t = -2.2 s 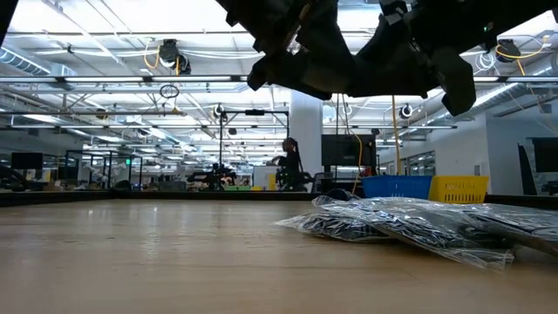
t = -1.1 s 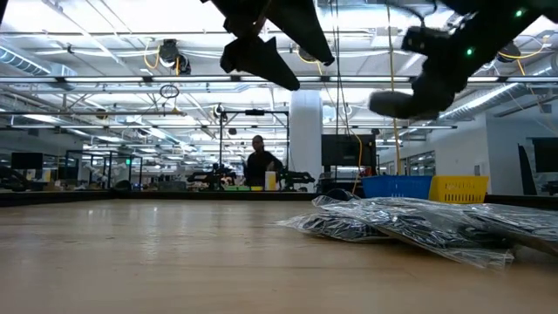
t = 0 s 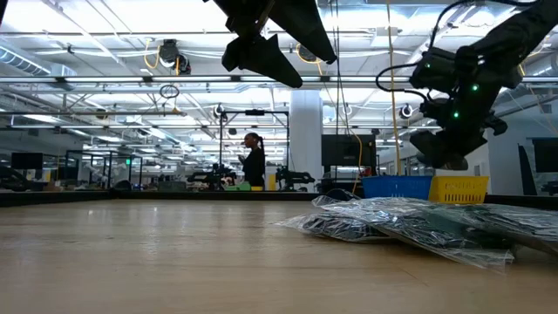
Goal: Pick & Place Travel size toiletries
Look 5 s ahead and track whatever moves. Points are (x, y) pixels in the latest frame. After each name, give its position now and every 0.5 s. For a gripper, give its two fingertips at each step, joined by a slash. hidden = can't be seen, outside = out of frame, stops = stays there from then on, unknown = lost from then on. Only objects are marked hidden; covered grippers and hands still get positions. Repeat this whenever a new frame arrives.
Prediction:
small dark toiletry container: (443, 158) (437, 158) (451, 186) (455, 193) stops
dark tube with red cap: hidden hidden hidden hidden hidden hidden hidden hidden hidden (344, 189) (328, 125)
robot's left gripper: (304, 86)/(331, 60) (304, 85)/(331, 61) (304, 85)/(332, 60) (304, 85)/(332, 61) (306, 96)/(335, 72) (310, 155)/(343, 137) (316, 184)/(352, 170) (314, 211)/(351, 202) (323, 214)/(349, 211) (332, 209)/(344, 208) (307, 131)/(317, 131)
robot's right gripper: (437, 162)/(448, 158) (431, 161)/(443, 158) (431, 158)/(449, 153) (415, 155)/(428, 153) (383, 129)/(388, 134) (380, 114)/(383, 119) (379, 112)/(382, 117) (378, 109)/(380, 115) stops

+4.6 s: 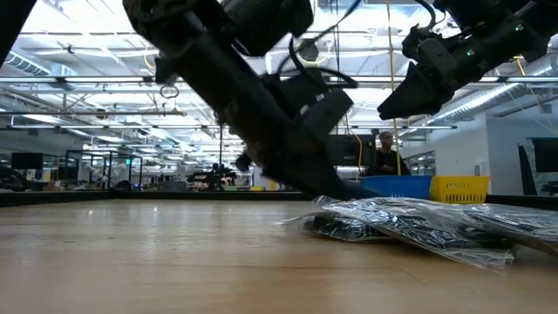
dark tube with red cap: (344, 189) (324, 109) (329, 75) (338, 58) (344, 52) (350, 62) (356, 80) (362, 98) (382, 120) (399, 143) (388, 158)
robot's left gripper: (331, 197)/(342, 196) (305, 115)/(314, 115) (306, 78)/(313, 81) (318, 56)/(327, 59) (322, 54)/(330, 56) (326, 57)/(334, 59) (321, 57)/(338, 60) (288, 40)/(317, 49) (301, 44)/(328, 43) (325, 64)/(351, 51) (328, 70)/(354, 55)
robot's right gripper: (378, 109)/(380, 115) (377, 100)/(378, 108) (377, 53)/(372, 72) (379, 51)/(374, 68) (379, 48)/(374, 64) (377, 53)/(375, 58) (379, 54)/(379, 54) (377, 69)/(377, 69) (397, 106)/(397, 106) (412, 127)/(412, 127) (398, 143)/(398, 143)

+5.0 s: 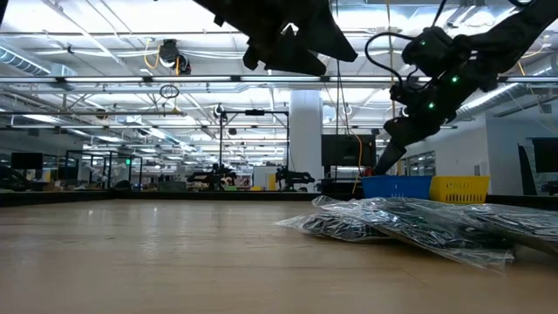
dark tube with red cap: (388, 158) (394, 170) (400, 175) stops
plastic-wrapped black folding brush: (420, 227) (420, 227) (420, 227) (420, 227) (420, 227) (420, 227) (420, 227) (422, 227) (428, 229) (438, 232) (440, 232)
clear plastic toiletry packet: (516, 228) (516, 228) (516, 228) (516, 228) (516, 228) (516, 228) (516, 228) (517, 228) (522, 229) (528, 229) (530, 229)
robot's left gripper: (328, 70)/(354, 55) (327, 72)/(352, 58) (326, 74)/(351, 61) (324, 77)/(349, 64) (322, 81)/(345, 71) (321, 82)/(345, 72) (321, 82)/(345, 72) (324, 85)/(347, 72) (328, 85)/(351, 68) (328, 81)/(351, 61) (328, 81)/(351, 61)
robot's right gripper: (398, 143)/(398, 143) (394, 144)/(395, 144) (390, 140)/(394, 138) (378, 123)/(384, 120) (391, 115)/(386, 120) (445, 144)/(431, 153) (435, 183)/(421, 191) (436, 191)/(422, 200) (428, 215)/(416, 223) (422, 203)/(409, 214) (427, 202)/(413, 214)

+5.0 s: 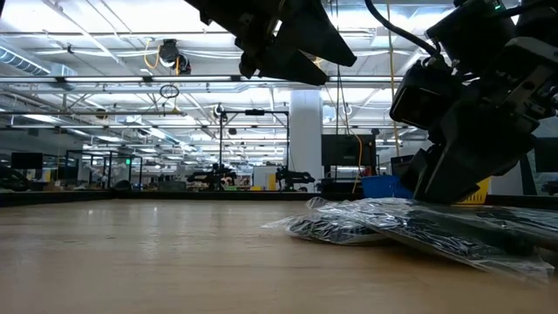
plastic-wrapped black folding brush: (440, 232) (447, 234) (453, 236) (446, 225) (430, 203) (413, 182) (393, 157) (379, 141) (360, 110) (352, 85) (340, 86)
plastic-wrapped black folding brush: (345, 227) (346, 226) (347, 226) (340, 228) (328, 231) (316, 234) (309, 237) stops
clear plastic toiletry packet: (530, 229) (534, 230) (537, 232) (540, 235) (543, 241) (545, 247) (548, 253) stops
robot's left gripper: (328, 81)/(351, 61) (328, 81)/(351, 61) (328, 81)/(351, 61) (328, 81)/(351, 62) (327, 83)/(350, 64) (327, 83)/(349, 65) (332, 76)/(355, 54) (338, 71)/(361, 46) (338, 71)/(361, 45) (338, 71)/(361, 46) (347, 65)/(348, 64)
robot's right gripper: (427, 202)/(413, 214) (425, 201)/(412, 213) (428, 199)/(415, 211) (406, 222)/(391, 234) (429, 233)/(427, 235) (407, 155)/(407, 155) (392, 81)/(392, 81) (382, 75)/(382, 75) (360, 34)/(360, 34) (346, 14)/(346, 14) (346, 14)/(346, 14)

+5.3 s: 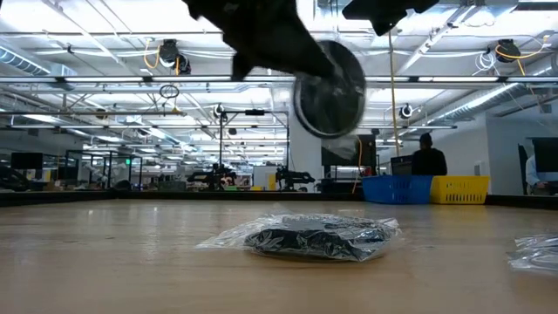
plastic-wrapped black folding brush: (329, 92) (136, 42) hidden hidden hidden hidden hidden hidden hidden hidden hidden
plastic-wrapped black folding brush: (310, 238) (310, 238) (310, 238) (310, 238) (310, 238) (310, 238) (310, 238) (310, 238) (310, 238) (331, 237) (366, 236)
robot's left gripper: (331, 74)/(332, 73) (199, 13)/(199, 11) outside outside outside outside outside (5, 35)/(0, 4) (163, 91)/(165, 72) (222, 212)/(224, 197) (268, 263)/(277, 250)
robot's right gripper: (346, 13)/(346, 14) (351, 15)/(346, 22) (355, 21)/(349, 28) (356, 21)/(350, 29) (358, 25)/(352, 32) (359, 27)/(353, 34) (359, 27)/(353, 34) (376, 59)/(369, 65) (426, 73)/(412, 82) (418, 126)/(404, 131) (426, 174)/(412, 175)

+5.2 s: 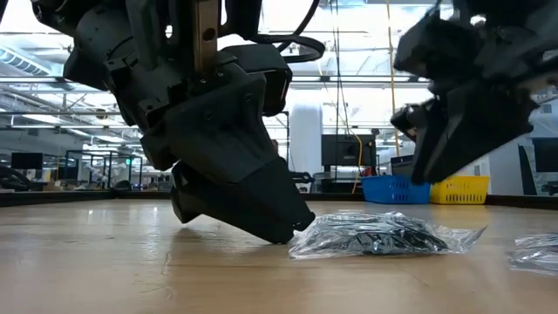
plastic-wrapped black folding brush: (380, 235) (383, 234) (382, 235) (380, 238) (380, 239) (376, 242) (368, 243) (361, 244) (358, 244) (355, 244) (353, 244)
robot's left gripper: (275, 259)/(285, 246) (286, 250)/(297, 238) (294, 245)/(305, 232) (294, 245)/(305, 232) (304, 237)/(316, 224) (321, 221)/(333, 207) (322, 230)/(335, 218) (317, 240)/(329, 229) stops
robot's right gripper: (425, 179)/(412, 180) (422, 209)/(411, 206) (438, 262)/(421, 254) (491, 281)/(469, 270) (477, 251)/(452, 242) (459, 240)/(432, 231) (466, 240)/(432, 230) outside/(511, 253) (545, 245)/(487, 229) (496, 279)/(450, 255) (467, 283)/(463, 281)

